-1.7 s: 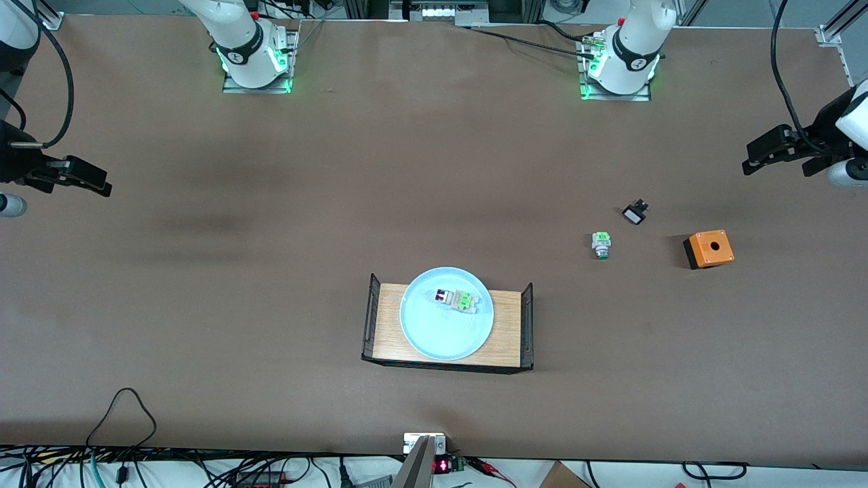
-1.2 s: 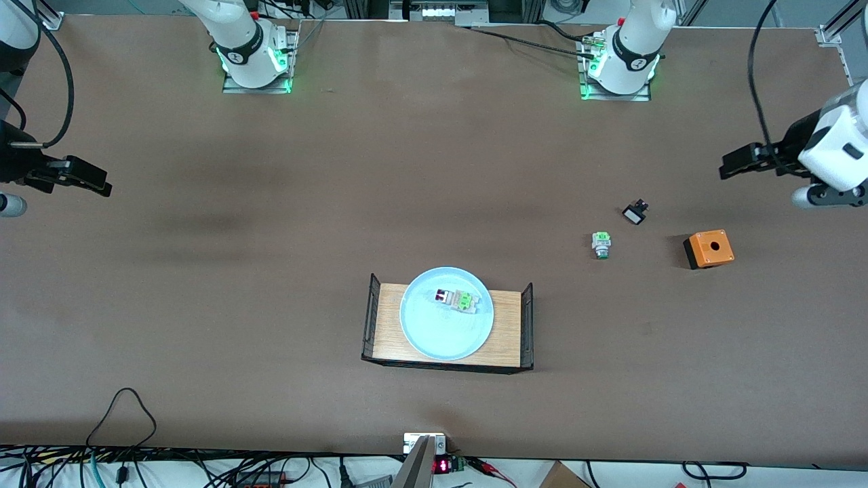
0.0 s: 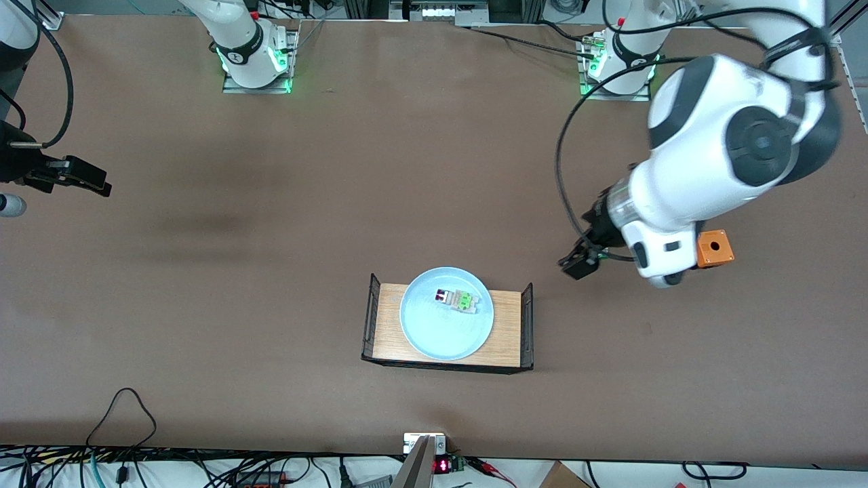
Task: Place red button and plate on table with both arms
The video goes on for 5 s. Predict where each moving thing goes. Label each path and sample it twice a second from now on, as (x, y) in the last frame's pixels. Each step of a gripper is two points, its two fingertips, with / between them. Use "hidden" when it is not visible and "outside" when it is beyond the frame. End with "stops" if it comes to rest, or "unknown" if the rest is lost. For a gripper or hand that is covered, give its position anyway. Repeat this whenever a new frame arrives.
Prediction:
red push button with white body: (457, 300) (457, 300) (457, 300) (457, 300) (457, 300) (457, 300) (455, 302) (452, 305) (456, 301) (469, 290) (523, 278)
robot's left gripper: (561, 265)/(582, 223) (504, 295)/(520, 254) (467, 311)/(483, 273) (455, 318)/(472, 282) (453, 325)/(470, 290) (452, 325)/(468, 292) (453, 322)/(465, 298) (452, 317)/(460, 302) (458, 321)/(466, 305) (468, 308)/(476, 291) (520, 289)/(532, 273)

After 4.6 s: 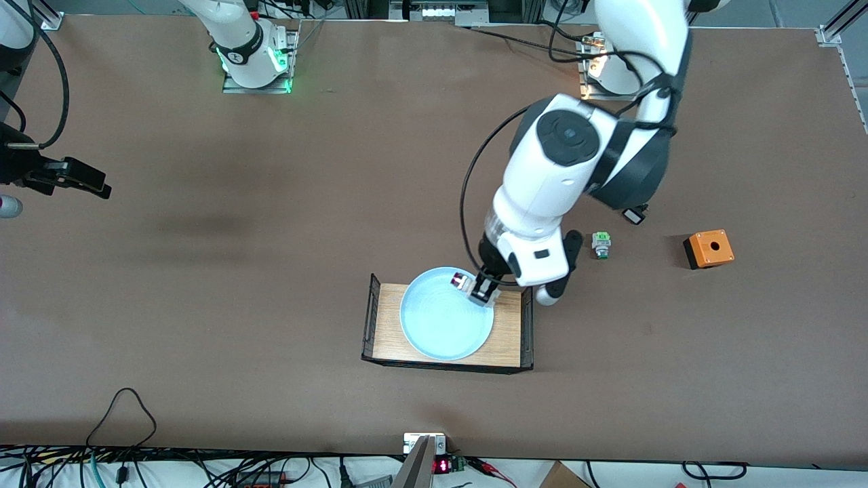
red push button with white body: (472, 287) (543, 276) (620, 282) (660, 292) (663, 298) (664, 300) (655, 298) stops
robot's left gripper: (476, 301)/(484, 283) (541, 287)/(555, 272) (627, 294)/(644, 285) (655, 299)/(672, 295) (656, 306)/(672, 304) (659, 304)/(674, 303) (649, 302)/(663, 302) (646, 302)/(665, 303) (655, 301)/(689, 302) (683, 286)/(723, 288) (702, 267)/(747, 268)
robot's right gripper: (54, 190)/(106, 193) (60, 191)/(112, 194) (116, 186)/(159, 198) (234, 170)/(277, 186) (301, 177)/(342, 195) (352, 181)/(387, 204) (390, 217)/(418, 245) (402, 250)/(428, 277) (404, 261)/(429, 287) (409, 269)/(423, 285) (414, 275)/(418, 280)

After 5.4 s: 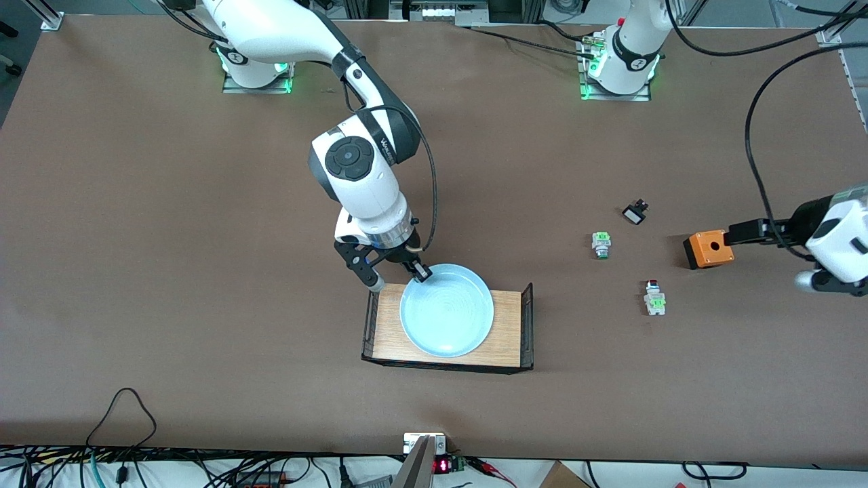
light blue plate: (446, 310) (446, 293) (392, 277) (301, 268) (262, 253) (223, 238) (225, 230) (233, 226) stops
robot's left gripper: (727, 240)/(776, 242) (762, 217)/(819, 216) (749, 197)/(804, 196) (752, 174)/(807, 174) (755, 171)/(811, 174) (763, 158)/(821, 161) (757, 165)/(816, 169) stops
robot's right gripper: (418, 277)/(418, 278) (415, 258)/(416, 258) (361, 236)/(361, 237) (258, 239)/(259, 239) (200, 227)/(201, 227) (177, 228)/(178, 228) (184, 227)/(185, 227) (192, 221)/(194, 221) (179, 224)/(204, 227) (174, 229)/(209, 232) (115, 227)/(161, 229)

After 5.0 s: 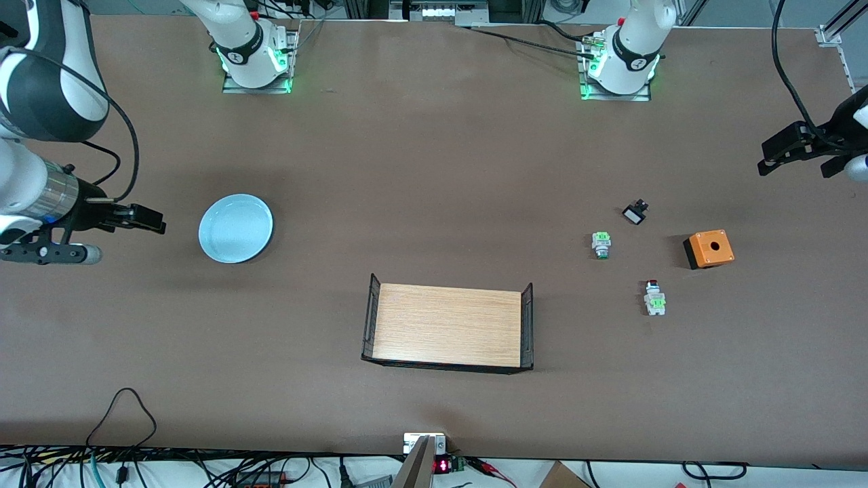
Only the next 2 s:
robot's right gripper: (114, 227)/(160, 229) (67, 223)/(116, 228) (79, 204)/(128, 208) (65, 184)/(116, 189) (62, 183)/(114, 188)

